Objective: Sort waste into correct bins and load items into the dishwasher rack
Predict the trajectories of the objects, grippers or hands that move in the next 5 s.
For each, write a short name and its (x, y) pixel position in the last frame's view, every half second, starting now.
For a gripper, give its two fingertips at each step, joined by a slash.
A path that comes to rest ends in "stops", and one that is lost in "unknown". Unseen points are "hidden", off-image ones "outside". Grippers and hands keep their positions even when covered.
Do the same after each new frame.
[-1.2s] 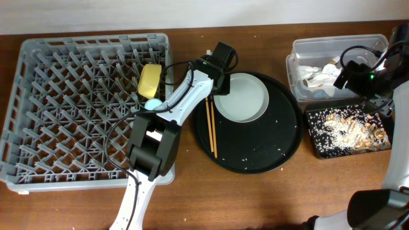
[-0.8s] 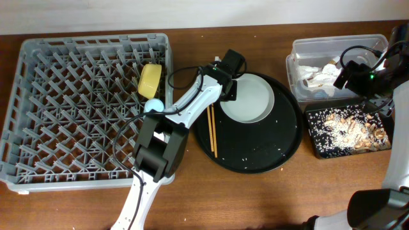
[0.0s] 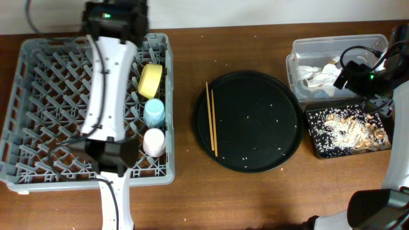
grey plate: hidden (107, 50) (116, 66) hidden (119, 66) stops
wooden chopstick: (210, 116) (210, 116) (210, 116) (210, 116) (210, 116) (206, 110) (174, 103) (123, 112) (134, 122) stops
wooden chopstick: (214, 123) (214, 123) (214, 123) (214, 123) (214, 123) (214, 123) (213, 124) (213, 124) (213, 124) (207, 115) (175, 91)
robot's left gripper: (88, 20)/(88, 20) (80, 40)/(80, 40) (92, 49)/(109, 53) (187, 77)/(211, 84) (205, 109)/(216, 111) (209, 115)/(211, 115) (162, 70)/(163, 70) (112, 105)/(130, 104) (211, 103)/(225, 106) (216, 109)/(216, 109) (174, 63)/(174, 63)

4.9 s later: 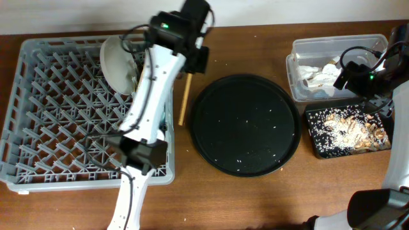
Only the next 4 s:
wooden chopstick: (187, 88) (128, 106) (125, 128) (124, 133) stops
robot's left gripper: (193, 66)/(193, 66) (121, 98)/(134, 100) (91, 49)/(135, 48) (91, 52)/(135, 50) (92, 52)/(136, 51) (92, 52)/(136, 51) (97, 59)/(138, 58) (103, 148)/(137, 146) (100, 147)/(136, 145)
robot's right gripper: (337, 84)/(369, 103) (337, 84)/(369, 103) (337, 84)/(369, 103) (311, 60)/(353, 68) (285, 132)/(315, 132) (285, 137)/(315, 137) stops

